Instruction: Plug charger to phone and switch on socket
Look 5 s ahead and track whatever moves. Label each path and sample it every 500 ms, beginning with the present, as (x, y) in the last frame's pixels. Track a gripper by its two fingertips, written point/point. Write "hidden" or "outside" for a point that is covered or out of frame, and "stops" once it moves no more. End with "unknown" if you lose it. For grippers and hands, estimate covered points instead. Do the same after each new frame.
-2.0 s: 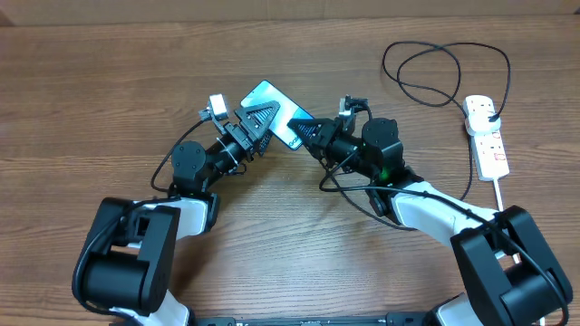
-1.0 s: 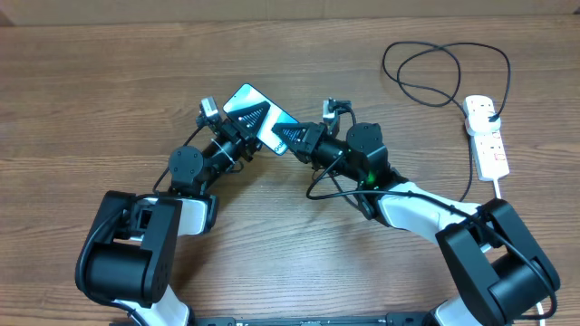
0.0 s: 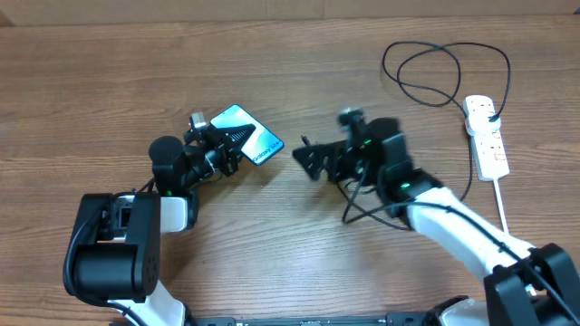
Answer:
blue-screen smartphone: (246, 135) (232, 129) stops
black charging cable plug: (305, 141) (305, 141) (305, 141) hidden hidden hidden (297, 153) (291, 168) (273, 174) (263, 167) (261, 163)
robot's left gripper: (254, 129)/(253, 128) (241, 123)/(241, 123) stops
robot's right gripper: (297, 153)/(327, 146) (303, 149)/(338, 129) (300, 140)/(325, 124) (302, 151)/(324, 135) (307, 143)/(319, 135) (313, 142)/(313, 142) (300, 154)/(300, 154) (293, 174)/(293, 174) (275, 178)/(275, 178) (268, 171)/(268, 171) (265, 165)/(265, 165)

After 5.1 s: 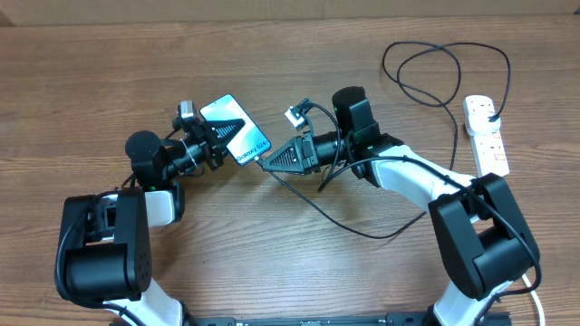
blue-screen smartphone: (236, 129) (235, 129) (234, 129) (234, 128) (235, 127) (236, 126) (231, 125) (226, 123) stops
black charging cable plug: (261, 162) (260, 162) (261, 159) (260, 160) (259, 161) (258, 161) (257, 158) (256, 155) (255, 151) stops
robot's left gripper: (245, 124)/(244, 124) (244, 124)/(244, 123) (244, 124)/(243, 123) (243, 123)/(243, 122) (241, 119)/(241, 119) (244, 120)/(243, 119) (229, 116)/(229, 116) stops
robot's right gripper: (265, 165)/(265, 165) (265, 165)/(265, 165) (269, 161)/(269, 161) (268, 158)/(268, 158) (258, 160)/(258, 160) (258, 159)/(258, 159) (260, 158)/(260, 158) (259, 155)/(259, 155) stops

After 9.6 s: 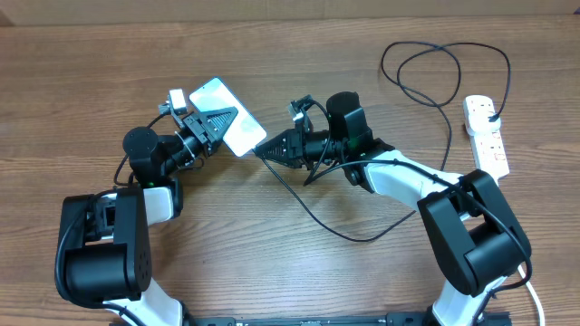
blue-screen smartphone: (227, 117) (240, 124) (251, 131) (269, 139) (291, 148) (281, 140) (281, 136) stops
black charging cable plug: (258, 152) (268, 163) (273, 172) (283, 181) (298, 191) (282, 182) (284, 175) (285, 168) stops
robot's left gripper: (239, 113)/(239, 112) (242, 114)/(242, 113) (266, 130)/(266, 130) (269, 136)/(269, 136) (303, 145)/(303, 145) (279, 133)/(279, 133) (285, 123)/(286, 122) (277, 133)/(288, 130) (259, 131)/(291, 123) (225, 144)/(260, 132) (230, 127)/(273, 125)
robot's right gripper: (258, 151)/(258, 151) (256, 146)/(259, 148) (299, 113)/(309, 118) (350, 130)/(383, 129) (358, 135)/(396, 134) (359, 137)/(397, 136) (359, 140)/(397, 139) (359, 142)/(397, 142) (370, 141)/(410, 142) (478, 117)/(515, 141) (513, 145)/(513, 145)

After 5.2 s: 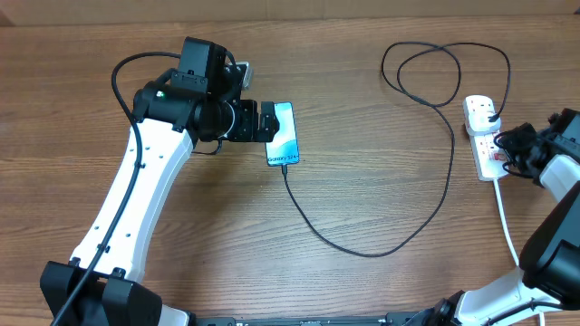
robot's right gripper: (507, 140)/(507, 140) (505, 132)/(505, 132) (496, 135)/(496, 135) (498, 133)/(498, 133) (499, 131)/(499, 131) (497, 133)/(497, 133) (495, 133)/(495, 133) (494, 134)/(494, 134) (490, 136)/(490, 136) (465, 144)/(465, 144) (481, 126)/(491, 132)

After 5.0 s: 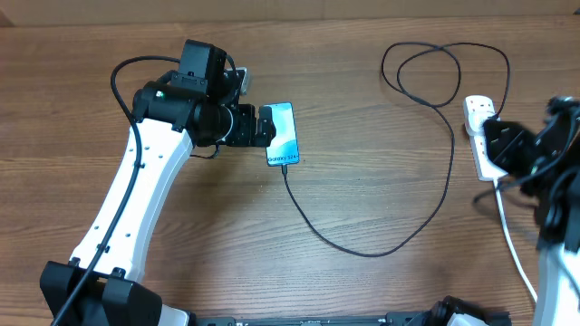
robot's left gripper: (229, 134)/(273, 133) (248, 156)/(292, 165) (255, 198)/(296, 226) (251, 203)/(292, 229) (205, 167)/(255, 184) (139, 170)/(196, 174) (150, 184)/(203, 187) (157, 190)/(207, 193) stops
robot's right gripper: (481, 126)/(491, 132) (416, 205)/(459, 202) (406, 238)/(452, 222) (406, 238)/(452, 222) (406, 238)/(452, 222) (406, 238)/(452, 222) (406, 238)/(452, 222) (406, 238)/(452, 222) (406, 238)/(452, 222) (417, 205)/(467, 186) (390, 203)/(434, 180)

